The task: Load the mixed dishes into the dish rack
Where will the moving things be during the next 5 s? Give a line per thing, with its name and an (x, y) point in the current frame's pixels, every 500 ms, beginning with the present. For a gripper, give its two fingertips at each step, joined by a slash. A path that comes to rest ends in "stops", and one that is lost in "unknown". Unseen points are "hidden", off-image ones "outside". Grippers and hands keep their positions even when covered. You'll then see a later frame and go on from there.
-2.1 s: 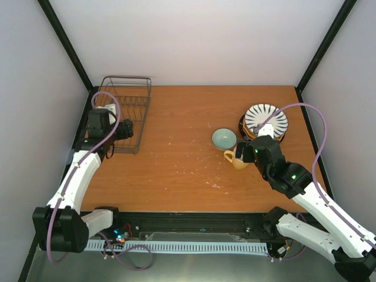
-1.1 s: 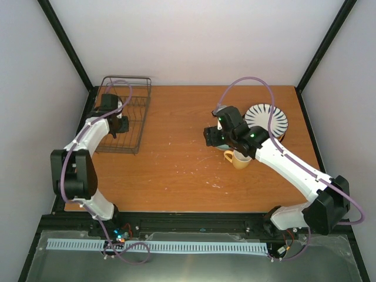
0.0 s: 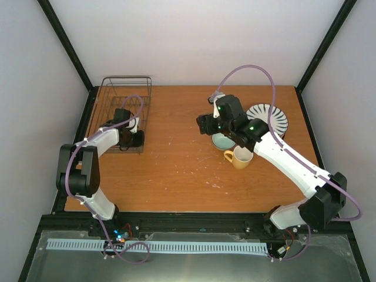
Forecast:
wire dish rack: (119, 115) (127, 120) (138, 126) (141, 128) (141, 129) (141, 130) (141, 131) (149, 130) (161, 129) (170, 129) (174, 129)
robot's left gripper: (143, 143)/(144, 143) (153, 147)/(153, 147) (168, 152)/(168, 152) (169, 155)/(169, 155) (168, 158)/(168, 158) (167, 160)/(167, 160) (167, 161)/(167, 161) (168, 160)/(168, 160) (171, 159)/(171, 159) (194, 161)/(194, 161) (195, 158)/(200, 159)
robot's right gripper: (198, 120)/(216, 116) (190, 113)/(208, 109) (173, 120)/(190, 116) (164, 122)/(178, 119) (164, 123)/(178, 119) (152, 101)/(154, 100) (156, 117)/(157, 117) (166, 117)/(167, 116) (181, 118)/(184, 117) (181, 117)/(186, 115) (180, 117)/(186, 115)

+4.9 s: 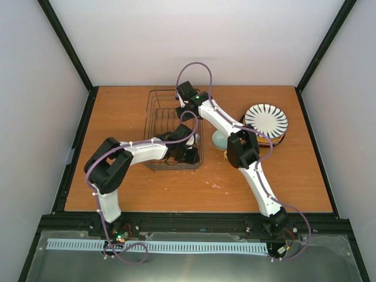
yellow mug: (240, 157) (240, 157) (240, 157) (240, 157) (240, 157) (239, 156) (238, 156) (241, 129) (221, 126) (208, 120) (204, 118)
robot's left gripper: (196, 160)/(200, 161) (184, 147)/(196, 149) (163, 120)/(180, 121) (145, 116)/(162, 117) (151, 120)/(166, 121) (152, 122)/(168, 123) (154, 122)/(168, 124) (168, 124)/(179, 126) (190, 126)/(194, 125) (192, 132)/(195, 130) (196, 130)/(198, 129)
robot's right gripper: (180, 117)/(186, 115) (174, 113)/(184, 108) (208, 95)/(220, 94) (257, 127)/(265, 128) (254, 153)/(260, 154) (249, 156)/(255, 158) (248, 158)/(249, 158) (251, 128)/(253, 128) (226, 125)/(228, 125) (218, 114)/(220, 113) (213, 112)/(214, 111)

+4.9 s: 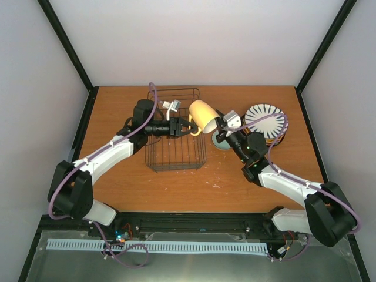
yellow mug: (204, 118) (202, 118) (184, 120) (167, 139) (173, 140) (182, 139) (187, 139) stops
robot's left gripper: (195, 131)/(198, 129) (195, 130)/(196, 130) (173, 128)/(175, 129) (156, 147)/(158, 147) (167, 146)/(169, 147) (171, 144)/(173, 145) (175, 146)/(180, 149) (166, 142)/(182, 148) (159, 122)/(181, 127) (145, 124)/(167, 125) (145, 123)/(167, 125)
robot's right gripper: (213, 112)/(215, 111) (208, 114)/(217, 108) (224, 119)/(240, 112) (230, 116)/(247, 111) (229, 116)/(246, 111) (229, 115)/(246, 111) (228, 116)/(247, 111) (230, 116)/(249, 112) (222, 128)/(237, 126) (232, 141)/(245, 143) (227, 145)/(239, 148)

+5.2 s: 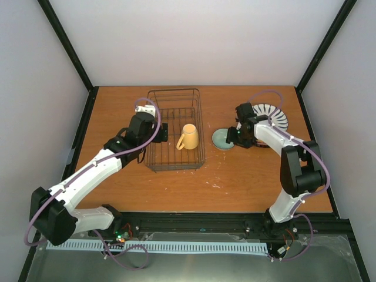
pale green bowl: (224, 139) (223, 139) (224, 122) (215, 117) (197, 124) (185, 122) (179, 122) (179, 126) (178, 124) stops
robot's left gripper: (144, 123)/(166, 125) (145, 123)/(165, 125) (155, 123)/(169, 125) (165, 124)/(171, 126) (174, 128)/(171, 132) (173, 131)/(170, 135) (172, 128)/(170, 132) (172, 122)/(170, 126) stops
robot's right gripper: (227, 141)/(238, 144) (231, 144)/(232, 144) (233, 127)/(234, 127) (217, 124)/(217, 124) (197, 131)/(197, 131) (183, 125)/(183, 125) (180, 128)/(179, 128) (179, 133)/(179, 134) (178, 130)/(178, 131) (178, 128)/(177, 129) (177, 127)/(176, 129)

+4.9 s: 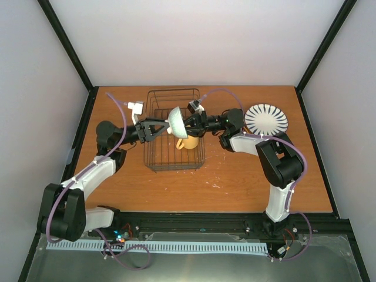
pale green bowl: (177, 123) (177, 125) (176, 123) (170, 124) (163, 135) (162, 149) (168, 157) (166, 159) (164, 158) (164, 147) (164, 142)
robot's left gripper: (170, 123)/(169, 125) (169, 124)/(170, 126) (167, 123)/(169, 125) (159, 116)/(166, 118) (154, 137)/(164, 139) (154, 141)/(165, 144) (164, 148)/(174, 151) (163, 149)/(173, 152) (162, 147)/(172, 151) (166, 149)/(166, 149) (159, 142)/(165, 144)
robot's right gripper: (177, 127)/(176, 129) (178, 124)/(176, 128) (184, 117)/(186, 120) (215, 121)/(224, 121) (223, 122)/(233, 122) (226, 122)/(235, 123) (227, 124)/(236, 124) stops

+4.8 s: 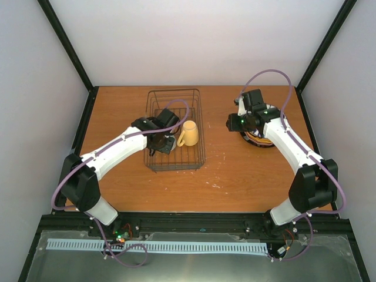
pale green bowl: (164, 142) (164, 142) (164, 142) (164, 142) (164, 142) (164, 145) (163, 156) stops
robot's left gripper: (163, 146)/(164, 146) (156, 131)/(172, 135) (161, 123)/(165, 124) (166, 127)/(168, 127) (167, 131)/(168, 131) (168, 132)/(168, 132) (163, 142)/(166, 142) (160, 128)/(172, 130) (160, 109)/(173, 112) (159, 111)/(172, 114) (159, 112)/(171, 115)
robot's right gripper: (227, 124)/(237, 125) (255, 121)/(266, 124) (280, 129)/(288, 136) (281, 131)/(289, 139) (280, 130)/(288, 138) (280, 129)/(288, 136) (281, 127)/(290, 135) (284, 129)/(292, 137) (281, 138)/(288, 146) (282, 131)/(289, 139) (282, 130)/(287, 137)

